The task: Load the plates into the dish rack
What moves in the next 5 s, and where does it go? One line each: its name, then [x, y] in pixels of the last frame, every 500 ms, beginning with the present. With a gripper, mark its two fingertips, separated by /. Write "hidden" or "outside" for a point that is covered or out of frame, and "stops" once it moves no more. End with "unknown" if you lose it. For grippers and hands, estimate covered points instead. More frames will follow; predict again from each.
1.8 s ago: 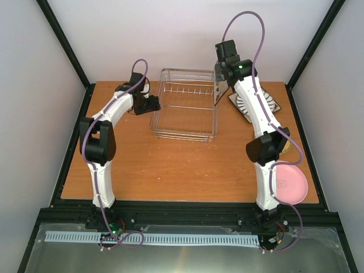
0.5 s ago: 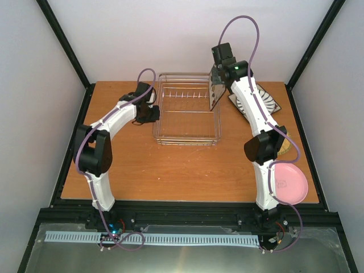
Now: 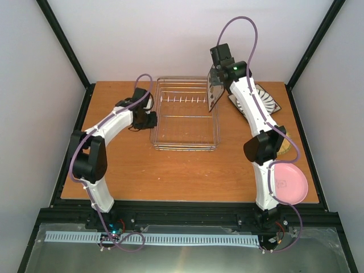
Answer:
square floral plate: [216, 88] [213, 94] [213, 94] [212, 96] [210, 100] [210, 99] [212, 96] stops
robot's left gripper: [152, 126]/[154, 125] [148, 129]/[161, 127] [145, 120]/[162, 118] [138, 112]/[158, 108] [137, 111]/[157, 108] [134, 111]/[153, 107] [129, 108]/[148, 103] [139, 98]/[157, 94] [143, 97]/[159, 95] [139, 99]/[157, 97] [140, 103]/[158, 100]
robot's right gripper: [223, 76]/[224, 76] [219, 82]/[220, 82] [219, 83]/[220, 83] [215, 88]/[216, 87] [212, 88]/[216, 87] [210, 87]/[219, 86] [216, 85]/[231, 84] [272, 88]/[290, 102] [273, 101]/[281, 106] [267, 104]/[273, 108] [266, 110]/[271, 114]

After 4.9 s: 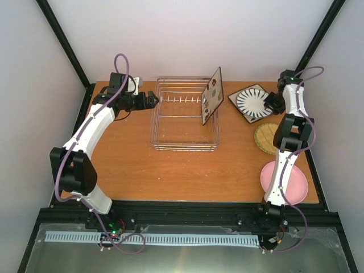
round blue-striped white plate: [255, 103] [255, 103] [254, 103] [251, 108] [247, 118] [243, 131] [238, 144] [235, 159] [218, 174] [199, 181] [192, 182]
robot's left gripper: [140, 103]/[158, 100] [141, 101]/[158, 98] [140, 102]/[158, 99] [141, 102]/[158, 99] [141, 108]/[158, 104] [139, 112]/[157, 109] [139, 118]/[156, 115] [134, 131]/[151, 126] [129, 154]/[147, 147] [133, 182]/[150, 174] [139, 188]/[153, 179]
robot's right gripper: [266, 110]/[271, 114] [266, 114]/[270, 118] [268, 115]/[268, 115] [267, 118]/[267, 118] [267, 123]/[267, 123] [266, 133]/[266, 133] [261, 143]/[261, 143] [258, 160]/[258, 160] [240, 174]/[240, 174] [221, 178]/[222, 178] [213, 179]/[214, 179]

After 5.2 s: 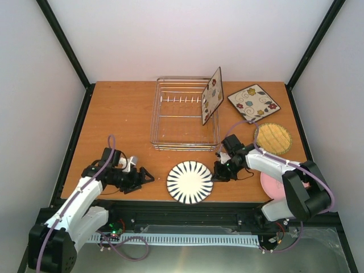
round blue-striped white plate: [190, 182] [184, 182] [179, 184] [176, 184] [176, 183] [176, 182] [177, 182] [172, 183] [171, 157] [170, 132] [174, 109]
robot's left gripper: [141, 186]/[154, 179] [144, 192]/[155, 184] [148, 191]/[157, 183] [150, 190]/[158, 183] [154, 186]/[163, 180] [159, 186]/[165, 183] [165, 185]/[166, 184] [159, 189]/[160, 188] [157, 174]/[158, 174] [157, 144]/[157, 143] [165, 109]/[166, 108]
robot's right gripper: [212, 180]/[212, 180] [206, 178]/[206, 178] [200, 183]/[200, 183] [196, 181]/[200, 181] [198, 181]/[198, 181] [196, 181]/[197, 181] [198, 181]/[198, 181] [195, 178]/[202, 179] [198, 167]/[207, 167] [198, 138]/[207, 141] [202, 124]/[207, 130]

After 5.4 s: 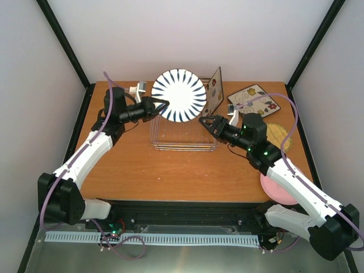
round blue-striped white plate: [179, 96] [178, 97] [178, 99] [178, 101] [180, 95] [188, 97] [194, 87] [196, 75] [201, 75] [208, 85] [205, 90]
robot's left gripper: [167, 104]/[168, 103] [169, 105]/[169, 104] [168, 110]/[168, 108] [168, 110]/[168, 109] [170, 107]/[171, 103] [165, 109]/[172, 100] [142, 114]/[150, 102] [140, 119]/[149, 107] [140, 124]/[148, 112] [139, 125]/[147, 114] [139, 127]/[147, 115]
robot's right gripper: [200, 118]/[206, 124] [195, 113]/[201, 118] [193, 113]/[196, 115] [192, 111]/[194, 113] [196, 104]/[197, 105] [204, 108]/[206, 108] [210, 94]/[212, 95] [204, 82]/[206, 83] [202, 75]/[204, 75] [216, 89]/[217, 89] [213, 92]/[214, 93]

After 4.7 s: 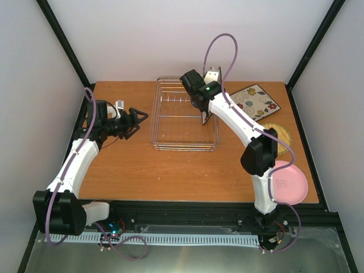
round blue-striped white plate: [208, 89] [202, 91] [200, 93] [201, 94] [202, 96] [204, 97] stops
robot's left gripper: [139, 127]/[147, 115] [139, 127]/[147, 115] [137, 126]/[145, 115] [137, 127]/[145, 115] [137, 127]/[145, 115] [137, 127]/[145, 115] [136, 127]/[145, 115] [133, 122]/[147, 114] [132, 117]/[147, 112] [130, 113]/[146, 108] [131, 116]/[146, 111]
robot's right gripper: [214, 92]/[215, 92] [211, 93]/[212, 93] [208, 93]/[209, 93] [206, 97]/[207, 97] [205, 99]/[207, 100] [203, 99]/[210, 100] [206, 100]/[214, 101] [227, 93]/[244, 99] [267, 110]/[283, 120] [268, 112]/[280, 122] [274, 112]/[281, 121]

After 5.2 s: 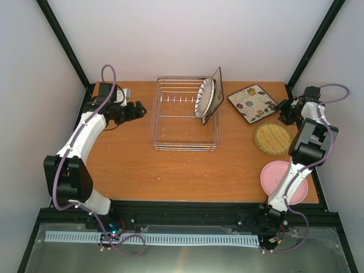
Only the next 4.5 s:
square floral plate: [254, 104] [254, 104] [254, 104] [254, 104] [254, 104] [254, 104] [253, 104] [250, 104] [246, 105] [241, 109]
robot's right gripper: [272, 109]/[278, 118] [268, 109]/[273, 118] [268, 104]/[272, 114] [272, 106]/[275, 116] [275, 105]/[279, 115] [274, 99]/[278, 109] [272, 102]/[276, 109] [272, 107]/[273, 110] [268, 112]/[269, 113] [263, 114]/[264, 115]

